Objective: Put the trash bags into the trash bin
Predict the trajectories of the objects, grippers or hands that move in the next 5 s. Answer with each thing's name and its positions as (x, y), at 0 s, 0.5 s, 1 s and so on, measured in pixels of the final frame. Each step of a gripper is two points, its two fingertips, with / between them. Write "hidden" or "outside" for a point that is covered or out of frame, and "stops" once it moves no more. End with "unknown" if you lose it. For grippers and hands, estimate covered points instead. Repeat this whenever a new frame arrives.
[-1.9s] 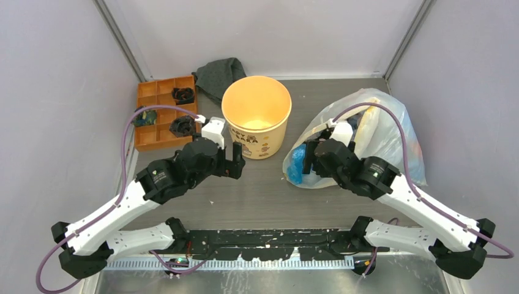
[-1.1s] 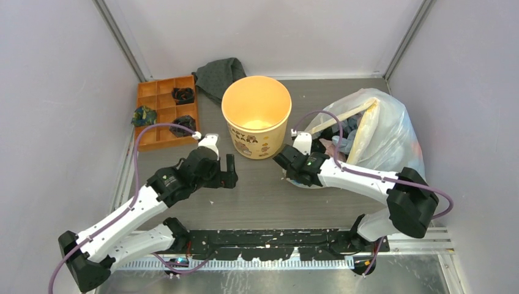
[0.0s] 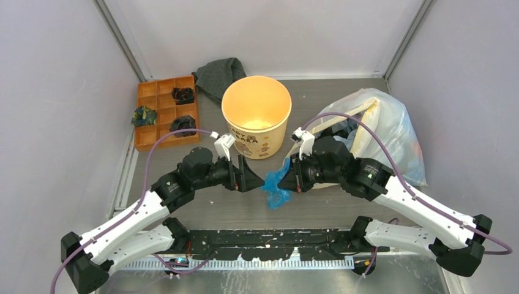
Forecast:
blue plastic trash bag: (277, 185) (272, 189) (277, 195) (280, 188) (283, 186) (285, 193) (287, 197) (287, 197) (281, 186) (269, 185) (260, 185)
robot's left gripper: (250, 177)/(264, 181) (252, 175)/(261, 184) (265, 188)/(270, 201) (270, 188)/(272, 192) (267, 185)/(268, 185) (262, 176)/(274, 195) (274, 185)/(278, 200) (279, 190)/(279, 190) (273, 186)/(274, 186) (261, 186)/(261, 186) (252, 187)/(253, 186)
robot's right gripper: (280, 185)/(280, 185) (274, 190)/(274, 190) (277, 194)/(277, 194) (281, 191)/(281, 191) (287, 183)/(287, 183) (288, 191)/(288, 191) (287, 193)/(287, 193) (286, 189)/(292, 185) (293, 173)/(316, 169) (278, 191)/(296, 188) (270, 189)/(273, 189)

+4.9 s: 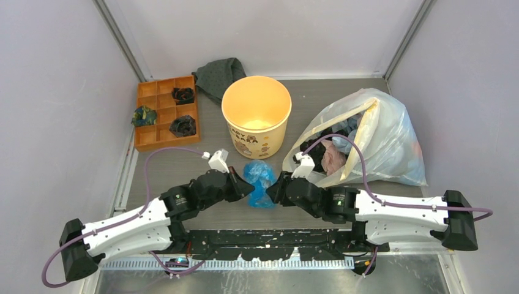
blue plastic trash bag: (259, 184) (261, 192) (262, 201) (272, 203) (289, 199) (301, 188) (282, 198) (281, 206) (287, 205) (296, 199) (294, 195)
robot's left gripper: (253, 186)/(253, 186) (233, 186)/(234, 186) (248, 150)/(248, 150) (254, 202)/(254, 202) (248, 193)/(255, 196) (252, 190)/(263, 209) (270, 177)/(277, 205) (272, 190)/(273, 214) (279, 203)/(281, 214) (289, 193)/(289, 194) (290, 174)/(290, 174)
robot's right gripper: (268, 190)/(276, 190) (294, 182)/(294, 182) (313, 150)/(313, 150) (297, 184)/(297, 184) (311, 170)/(311, 170) (308, 163)/(308, 163) (293, 175)/(293, 175) (290, 181)/(290, 181) (297, 176)/(297, 176) (309, 169)/(319, 165) (317, 172)/(330, 170)

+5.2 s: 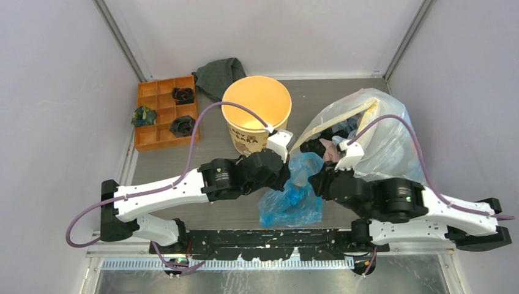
blue plastic trash bag: (293, 193) (295, 192) (303, 183) (314, 174) (334, 164) (341, 159) (337, 156) (333, 158) (325, 157) (304, 166) (285, 181)
robot's left gripper: (290, 174)/(290, 174) (298, 173)/(298, 173) (316, 163)/(316, 163) (335, 156)/(335, 156) (358, 153)/(358, 153) (362, 173)/(362, 174) (344, 163)/(345, 163) (338, 159)/(338, 159) (328, 150)/(329, 151) (312, 134)/(312, 134) (296, 153)/(297, 153)
robot's right gripper: (309, 178)/(316, 178) (291, 181)/(292, 182) (295, 170)/(297, 171) (291, 149)/(295, 149) (301, 126)/(304, 128) (315, 124)/(318, 126) (322, 120)/(326, 121) (320, 121)/(325, 122) (311, 124)/(316, 125) (306, 132)/(315, 134) (317, 155)/(332, 159)

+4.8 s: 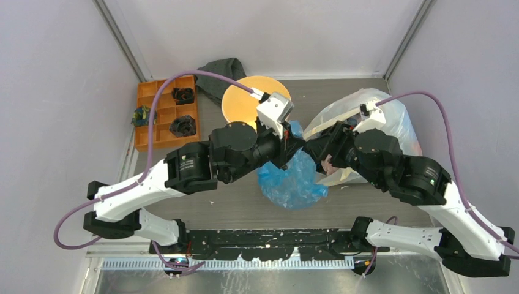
blue plastic trash bag: (289, 172) (277, 195) (264, 197) (258, 197) (263, 174) (299, 111) (300, 148) (287, 206) (286, 206) (289, 187) (290, 173)
robot's left gripper: (304, 139)/(304, 140) (262, 184)/(263, 184) (236, 198)/(236, 198) (227, 198)/(228, 198) (232, 187)/(232, 187) (270, 129)/(270, 130) (273, 185)/(273, 186) (266, 161)/(267, 162) (309, 103)/(310, 104) (299, 144)/(299, 144) (248, 210)/(248, 210)
robot's right gripper: (310, 142)/(325, 146) (306, 186)/(321, 190) (288, 196)/(301, 199) (290, 193)/(299, 196) (289, 169)/(289, 169) (351, 103)/(351, 103) (326, 158)/(326, 158) (318, 144)/(318, 144) (354, 71)/(354, 71) (351, 117)/(351, 117) (347, 159)/(347, 159)

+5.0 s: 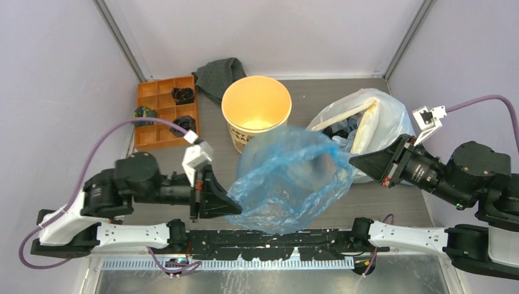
blue plastic trash bag: (289, 179) (289, 186) (305, 137) (288, 81) (257, 59) (260, 78) (261, 92) (258, 92) (255, 92) stops
robot's left gripper: (246, 208)/(246, 209) (256, 173)/(256, 174) (263, 127)/(264, 127) (254, 50)/(255, 50) (228, 27)/(228, 27) (233, 50)/(233, 50) (231, 62)/(231, 62) (224, 51)/(224, 51) (226, 54)/(226, 54) (230, 76)/(230, 76) (225, 74)/(225, 74)
robot's right gripper: (346, 158)/(346, 158) (326, 139)/(326, 139) (347, 86)/(347, 86) (313, 43)/(313, 43) (290, 46)/(290, 46) (297, 60)/(297, 60) (285, 67)/(285, 67) (280, 53)/(280, 53) (262, 56)/(262, 56) (259, 49)/(259, 49) (263, 61)/(263, 61)

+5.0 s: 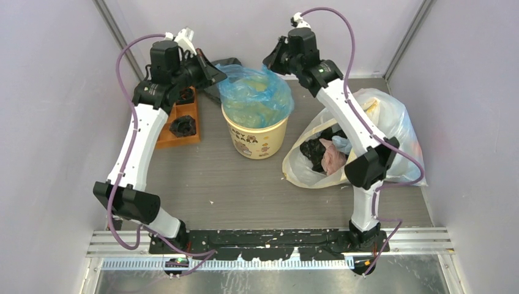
blue plastic trash bag: (255, 96) (255, 99) (253, 101) (250, 100) (252, 101) (253, 101) (254, 108) stops
robot's left gripper: (225, 75)/(225, 75) (226, 91)/(227, 91) (219, 89)/(219, 88) (219, 86)/(219, 86) (222, 96)/(222, 96) (215, 105)/(215, 105) (215, 122)/(215, 122) (217, 122)/(217, 122) (217, 114)/(217, 113) stops
robot's right gripper: (265, 62)/(265, 62) (289, 92)/(289, 92) (255, 83)/(255, 83) (254, 98)/(254, 98) (284, 94)/(284, 94) (305, 97)/(305, 97) (311, 105)/(311, 105) (316, 110)/(316, 110) (308, 105)/(308, 105) (306, 110)/(306, 110) (305, 106)/(306, 106)

